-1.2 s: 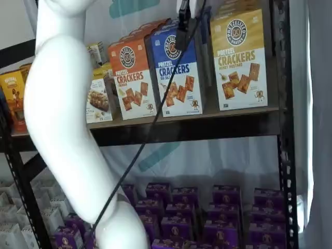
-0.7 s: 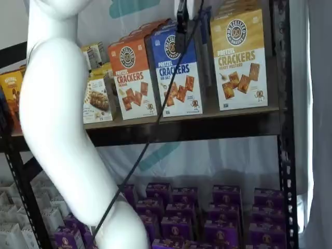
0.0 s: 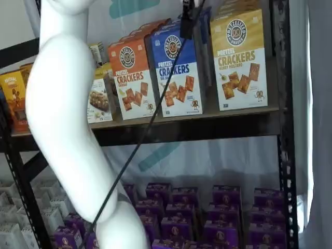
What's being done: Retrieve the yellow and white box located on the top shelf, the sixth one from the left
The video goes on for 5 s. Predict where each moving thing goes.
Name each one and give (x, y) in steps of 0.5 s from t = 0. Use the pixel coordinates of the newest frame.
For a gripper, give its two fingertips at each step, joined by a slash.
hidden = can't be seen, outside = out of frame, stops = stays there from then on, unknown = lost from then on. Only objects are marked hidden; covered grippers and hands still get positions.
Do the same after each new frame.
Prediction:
gripper: (187, 35)/(194, 17) (200, 28)/(206, 7) (215, 31)/(218, 8) (223, 33)/(226, 12) (224, 33)/(226, 15) (222, 29)/(225, 11) (227, 34)/(228, 16) (226, 34)/(228, 18) (227, 36)/(229, 20) (227, 38)/(228, 23) (228, 38)/(229, 26)

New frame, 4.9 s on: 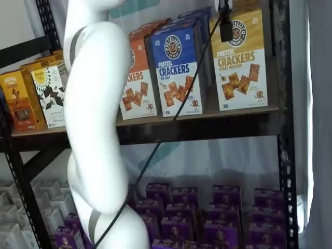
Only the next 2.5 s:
yellow and white pretzel cracker box: (239, 61) (240, 61) (240, 60) (235, 60) (222, 66) (204, 76)
gripper: (228, 39)/(229, 26) (229, 35)/(229, 25) (228, 33)/(229, 23) (225, 31)/(226, 21) (216, 32)/(218, 22) (194, 41)/(198, 32)

